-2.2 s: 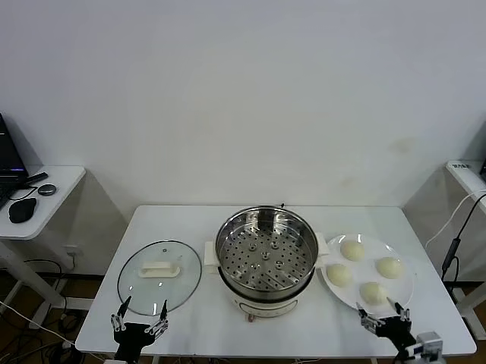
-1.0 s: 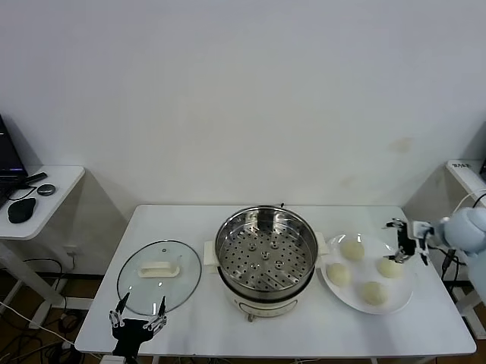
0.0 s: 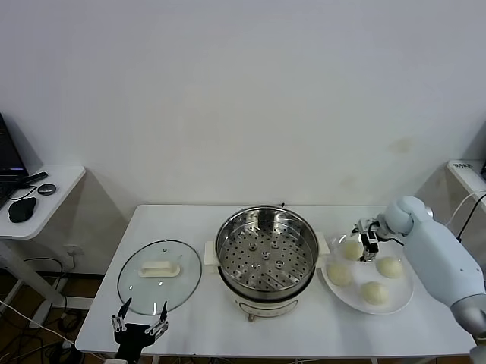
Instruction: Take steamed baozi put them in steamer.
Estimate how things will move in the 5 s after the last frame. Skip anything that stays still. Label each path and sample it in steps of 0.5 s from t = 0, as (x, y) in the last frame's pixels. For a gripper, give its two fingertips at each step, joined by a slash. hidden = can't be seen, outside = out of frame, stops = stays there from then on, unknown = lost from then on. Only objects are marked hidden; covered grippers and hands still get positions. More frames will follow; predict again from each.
white steamed baozi: (352, 250) (352, 250) (352, 243) (351, 236) (307, 197) (264, 190) (263, 214) (262, 225) (261, 229) stops
robot's left gripper: (131, 298)/(166, 301) (133, 296)/(167, 300) (135, 296)/(168, 301) (134, 292)/(169, 296) (123, 286)/(160, 289) (119, 283)/(156, 284) (118, 283)/(155, 283) (119, 283)/(156, 284) (122, 286)/(159, 287) (122, 289)/(158, 290) (124, 297)/(160, 299)
robot's right gripper: (351, 237)/(357, 260) (351, 239)/(357, 263) (352, 242)/(356, 259) (346, 227)/(348, 239) (294, 180)/(305, 196) (256, 189)/(273, 199) (255, 214)/(274, 219) (255, 224)/(272, 228) (251, 227)/(273, 232) (256, 197)/(281, 213) (328, 188)/(341, 215)

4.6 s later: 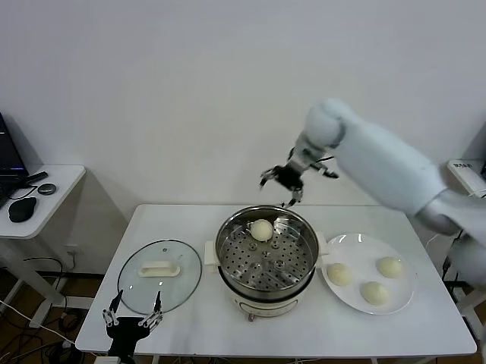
white steamed baozi: (339, 275) (339, 275) (339, 275) (339, 275) (339, 275) (339, 274) (340, 269) (348, 246) (303, 210) (253, 234) (241, 248)
robot's left gripper: (122, 291)/(158, 292) (124, 299)/(159, 300) (122, 304)/(158, 306) (123, 306)/(158, 308) (123, 306)/(158, 307) (124, 306)/(159, 308) (125, 306)/(159, 308) (125, 301)/(160, 304) (122, 292)/(158, 295) (120, 287)/(157, 289) (121, 284)/(158, 286)
robot's right gripper: (267, 186)/(290, 206) (338, 200)/(348, 227) (348, 243)/(357, 269) (338, 259)/(346, 284) (336, 259)/(342, 284) (335, 262)/(340, 286) (336, 266)/(338, 281) (343, 238)/(345, 252) (295, 206)/(297, 221) (248, 232)/(251, 247) (237, 243)/(240, 258)

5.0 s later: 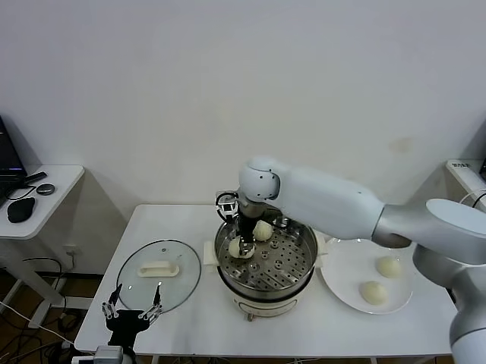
white steamed baozi: (374, 293) (374, 293) (374, 293) (374, 293) (374, 293) (374, 293) (374, 293) (374, 293) (375, 287) (355, 241) (320, 231)
robot's left gripper: (121, 284)/(158, 286) (123, 282)/(159, 284) (121, 282)/(157, 283) (119, 285)/(155, 287) (119, 291)/(155, 293) (121, 294)/(156, 296) (121, 296)/(156, 297) (123, 296)/(157, 298) (125, 294)/(159, 296) (120, 285)/(155, 286) (116, 282)/(152, 283)
robot's right gripper: (237, 243)/(240, 258) (234, 241)/(237, 263) (253, 211)/(256, 238) (333, 202)/(336, 230) (369, 246)/(379, 274) (370, 269)/(382, 296) (368, 277)/(380, 303) (367, 280)/(379, 306) (372, 284)/(378, 298) (353, 236)/(359, 248) (300, 208)/(310, 219)

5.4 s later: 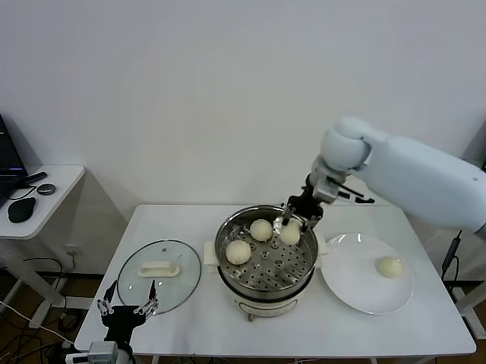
white steamed baozi: (290, 233) (272, 260) (269, 271) (266, 276) stops
white steamed baozi: (390, 267) (390, 267) (390, 267) (390, 267) (390, 267) (390, 267) (390, 267) (390, 267) (387, 263) (383, 256) (378, 249)
robot's left gripper: (116, 280)/(153, 280) (116, 280)/(153, 279) (118, 279)/(154, 279) (120, 278)/(156, 278) (122, 278)/(158, 278) (124, 286)/(160, 286) (123, 293)/(158, 293) (121, 297)/(157, 297) (122, 297)/(157, 297) (123, 296)/(158, 296) (125, 293)/(160, 293)
robot's right gripper: (281, 233)/(296, 239) (263, 262)/(277, 262) (256, 280)/(271, 278) (253, 269)/(283, 268) (290, 212)/(317, 232) (369, 221)/(381, 248) (387, 246)/(397, 271) (383, 253)/(392, 278) (383, 255)/(391, 279) (385, 260)/(391, 277) (382, 253)/(384, 259)

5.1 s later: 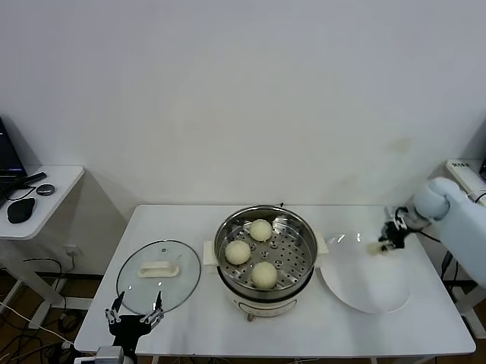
white steamed baozi: (377, 247) (319, 226) (290, 229) (289, 246) (291, 250) stops
robot's left gripper: (124, 291)/(159, 291) (122, 281)/(158, 282) (124, 273)/(160, 274) (123, 273)/(159, 273) (121, 273)/(157, 273) (122, 274)/(159, 274) (119, 271)/(156, 271) (112, 253)/(148, 259) (126, 251)/(146, 267) (143, 253)/(149, 270) (149, 256)/(153, 273)
robot's right gripper: (375, 244)/(377, 250) (312, 206)/(314, 217) (283, 230)/(285, 241) (288, 243)/(289, 253) (290, 238)/(293, 259) (291, 206)/(290, 232) (317, 139)/(300, 160) (385, 182)/(358, 183) (402, 249)/(374, 245) (401, 270)/(374, 266) (399, 277)/(372, 272)

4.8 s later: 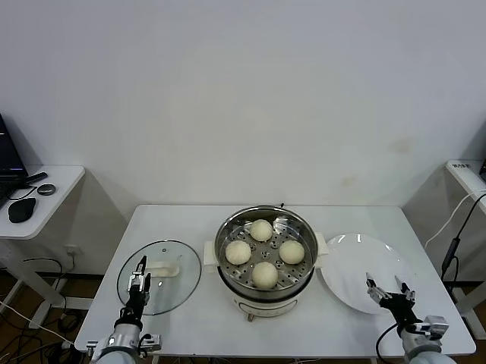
glass lid with white handle: (159, 278) (159, 278) (159, 278) (157, 277) (153, 277) (147, 274) (132, 263) (154, 244) (198, 244) (242, 244) (268, 243)
robot's left gripper: (146, 257)/(151, 274) (153, 252)/(157, 269) (149, 245)/(153, 262) (146, 242)/(151, 256) (146, 248)/(149, 253) (135, 247)/(136, 249) (113, 234)/(115, 237) (129, 212)/(131, 215) (192, 205)/(193, 208) (241, 203)/(242, 206) (258, 208)/(259, 211)
robot's right gripper: (399, 276)/(371, 271) (399, 278)/(371, 273) (402, 280)/(374, 275) (402, 282)/(374, 277) (401, 283)/(373, 278) (401, 279)/(374, 274) (401, 278)/(373, 274) (404, 282)/(375, 278) (400, 284)/(371, 281) (395, 283)/(366, 281) (392, 281)/(363, 279)

